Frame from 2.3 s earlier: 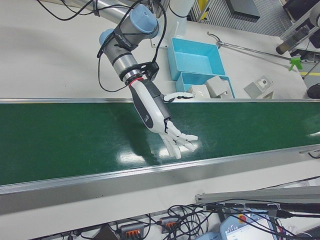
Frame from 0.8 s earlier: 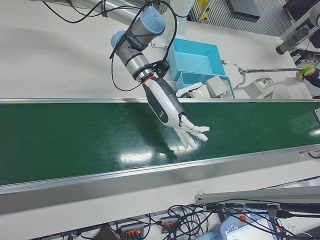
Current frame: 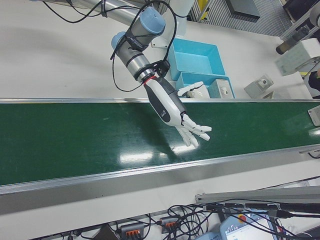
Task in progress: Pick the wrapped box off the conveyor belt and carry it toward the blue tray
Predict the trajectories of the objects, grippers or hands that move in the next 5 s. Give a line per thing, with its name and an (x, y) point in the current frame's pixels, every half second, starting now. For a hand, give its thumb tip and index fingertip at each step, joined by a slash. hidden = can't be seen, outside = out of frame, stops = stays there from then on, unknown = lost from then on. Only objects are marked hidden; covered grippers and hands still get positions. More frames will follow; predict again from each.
large plastic-wrapped gray box: (315, 116) (313, 115) (311, 115) (309, 114) (307, 114) (305, 113) (303, 113) (299, 112) (295, 112) (291, 112) (284, 112)
small white box: (298, 57) (308, 84) (308, 91) stops
small white box: (198, 94) (198, 94) (198, 94) (218, 91) (266, 85) (303, 78) (296, 67) (293, 62) stops
metal reacher with green handle: hidden (290, 72) (269, 78) (265, 80) (292, 73) (310, 69) (288, 82) (284, 77) (280, 68) (274, 66) (273, 68)
human hand: outside outside outside (301, 83)/(295, 85) outside outside (305, 76)/(300, 79) outside outside outside outside

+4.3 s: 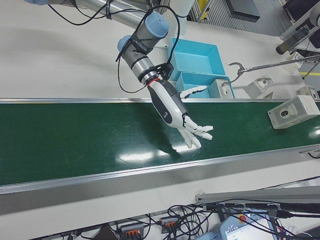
large plastic-wrapped gray box: (293, 112) (287, 112) (281, 112) (275, 113) (270, 113) (266, 113) (258, 113) (249, 113) (241, 113) (233, 113) (226, 113)
small white box: (221, 91) (221, 91) (221, 91) (220, 91) (217, 92) (213, 92) (210, 93) (208, 94) (207, 94) (226, 92) (269, 87)
metal reacher with green handle: (274, 65) (273, 67) (273, 69) (272, 71) (270, 73) (267, 74) (265, 79) (264, 85) (262, 86) (271, 79) (292, 66)
white five-fingered robot hand: (206, 88)/(213, 128) (205, 88)/(212, 130) (205, 89)/(211, 132) (205, 89)/(210, 133) (205, 89)/(210, 132) (205, 89)/(210, 131) (204, 90)/(210, 133) (203, 90)/(209, 135) stops

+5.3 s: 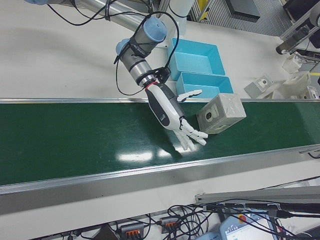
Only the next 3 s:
large plastic-wrapped gray box: (221, 113) (215, 113) (209, 113) (206, 110) (216, 99) (237, 82) (258, 66)
small white box: (293, 62) (293, 60) (293, 58) (294, 59) (294, 64) (294, 72) (294, 80)
small white box: (295, 84) (289, 79) (282, 73) (278, 70) stops
metal reacher with green handle: (306, 58) (285, 55) (264, 53) (251, 51) stops
white five-fingered robot hand: (202, 91)/(207, 136) (199, 95)/(207, 133) (196, 98)/(206, 131) (194, 99)/(206, 126) (202, 92)/(216, 114) (223, 77)/(239, 97) (244, 62)/(261, 81)
human hand: outside outside outside (303, 59)/(298, 52) (298, 56)/(290, 53) outside outside

